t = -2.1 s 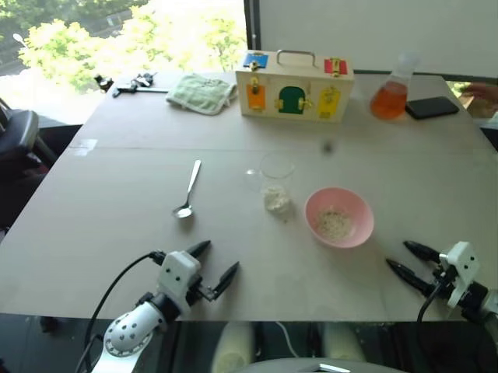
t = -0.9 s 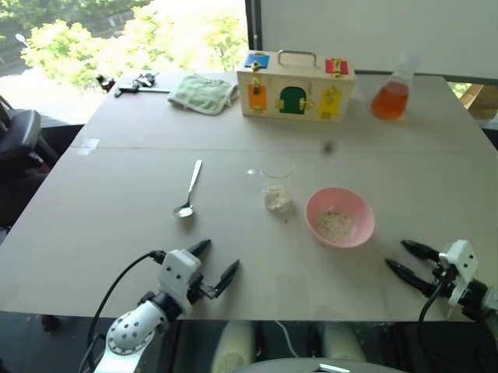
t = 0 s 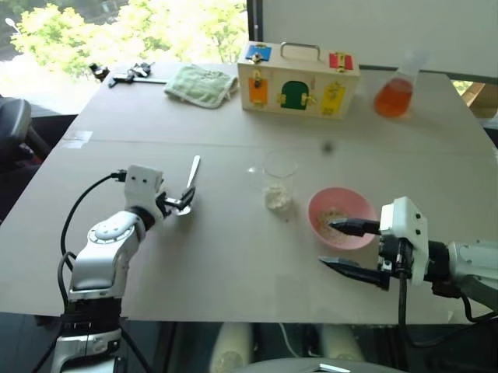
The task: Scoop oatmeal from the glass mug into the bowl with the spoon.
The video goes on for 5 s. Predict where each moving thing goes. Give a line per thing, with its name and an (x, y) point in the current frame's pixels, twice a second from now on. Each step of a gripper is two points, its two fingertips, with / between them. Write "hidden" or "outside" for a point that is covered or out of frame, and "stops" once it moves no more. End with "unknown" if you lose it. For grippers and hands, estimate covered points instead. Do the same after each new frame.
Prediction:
metal spoon: (188, 190) (182, 195) (192, 208) (224, 226) (256, 244) (270, 247) (270, 244) (278, 237) (293, 225) (322, 188) (331, 129)
left gripper: (164, 180)/(195, 186) (174, 194)/(189, 197) (191, 210)/(194, 212) (222, 227)/(225, 230) (253, 244)/(256, 248) (267, 246)/(270, 250) (263, 240)/(269, 247) (242, 213)/(260, 234) (211, 169)/(235, 184) (230, 160)/(252, 175) (247, 155)/(265, 174)
right gripper: (328, 224)/(318, 259) (329, 225)/(318, 258) (322, 224)/(313, 253) (305, 221)/(300, 239) (288, 218)/(286, 225) (281, 214)/(282, 217) (284, 207)/(286, 211) (296, 202)/(298, 205) (321, 187)/(323, 190) (354, 148)/(356, 153) (362, 85)/(363, 92)

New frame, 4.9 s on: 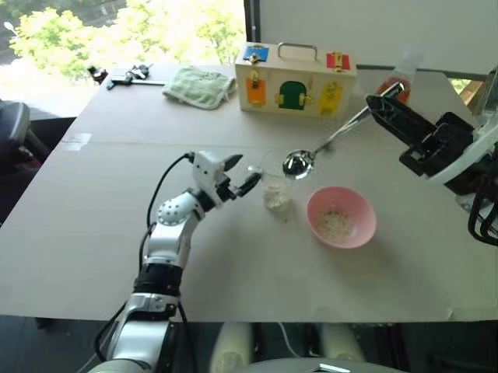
metal spoon: (333, 139) (318, 137) (301, 147) (290, 167) (292, 165) (301, 155) (308, 158) (320, 154) (326, 154) (332, 154) (348, 158)
glass mug with oatmeal: (275, 181) (279, 179) (282, 176) (284, 176) (285, 176) (287, 176) (289, 176) (292, 177) (294, 178) (297, 179) (298, 180)
left gripper: (243, 155)/(261, 174) (255, 155)/(266, 167) (265, 155)/(268, 159) (267, 156)/(270, 159) (269, 156)/(272, 159) (270, 156)/(273, 159) (271, 157)/(274, 160) (273, 157)/(276, 160) (275, 158)/(278, 161) stops
right gripper: (366, 96)/(368, 101) (337, 99)/(337, 104) (305, 115)/(303, 119) (293, 139)/(291, 143) (299, 136)/(298, 140) (314, 123)/(314, 127) (330, 125)/(330, 129) (350, 121)/(350, 126) (360, 124)/(360, 128) (370, 126)/(370, 131) (389, 133)/(389, 138)

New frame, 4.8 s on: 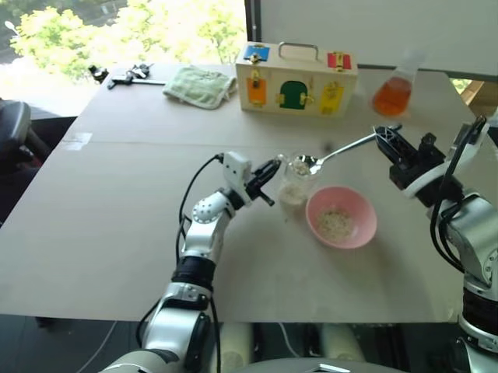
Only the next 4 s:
metal spoon: (335, 154) (366, 163) (381, 194) (373, 188) (376, 161) (364, 136) (319, 164) (293, 178) (281, 176)
glass mug with oatmeal: (298, 180) (299, 180) (300, 180) (301, 180) (302, 180) (303, 180) (300, 180) (291, 180) (285, 180)
left gripper: (278, 159)/(281, 162) (279, 159)/(282, 162) (280, 159)/(283, 162) (282, 159)/(285, 162) (283, 160)/(286, 163) (284, 160)/(287, 163) (280, 160)/(284, 163) (266, 164)/(275, 170) (247, 166)/(270, 183)
right gripper: (376, 127)/(376, 132) (409, 141)/(409, 146) (416, 171)/(416, 176) (393, 161)/(390, 166) (399, 128)/(395, 133) (398, 99)/(397, 105) (365, 104)/(364, 109) (396, 92)/(393, 97) (415, 108)/(412, 113)

